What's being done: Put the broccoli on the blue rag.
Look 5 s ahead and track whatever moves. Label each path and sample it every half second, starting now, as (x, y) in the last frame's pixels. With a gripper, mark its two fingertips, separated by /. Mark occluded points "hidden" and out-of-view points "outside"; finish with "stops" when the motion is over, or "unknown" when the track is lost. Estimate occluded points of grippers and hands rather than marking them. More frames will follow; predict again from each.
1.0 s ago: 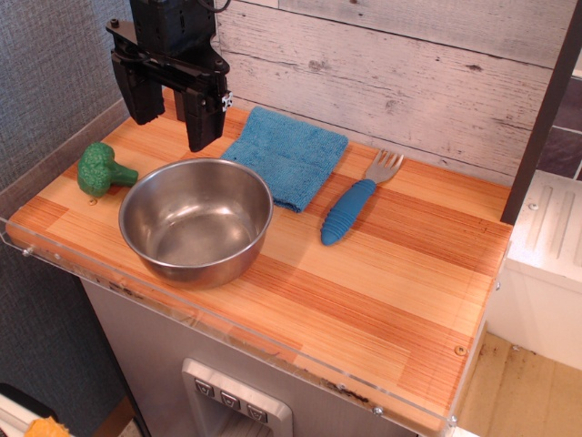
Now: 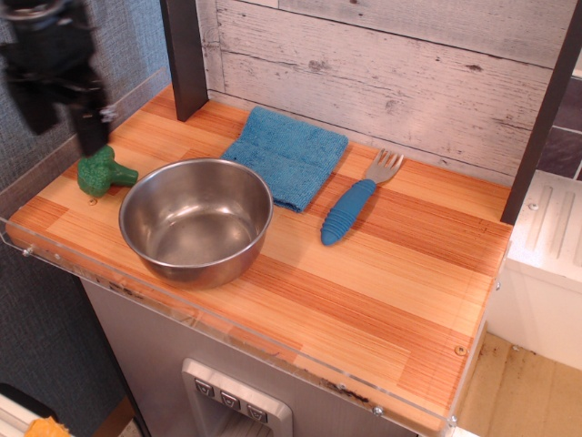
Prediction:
green toy broccoli: (103, 170) (103, 170) (103, 170) (106, 172) (111, 174) (112, 141) (172, 86) (271, 88) (283, 106) (278, 136) (276, 143)
black robot gripper: (42, 130)/(93, 151) (39, 152)/(90, 172) (55, 154)/(105, 172) (69, 166)/(118, 183) (79, 178)/(126, 195) (77, 143)/(126, 161) (135, 89)/(186, 106) (237, 94)/(285, 107) (251, 112)/(296, 127) (249, 117)/(299, 134) (234, 117)/(287, 134)

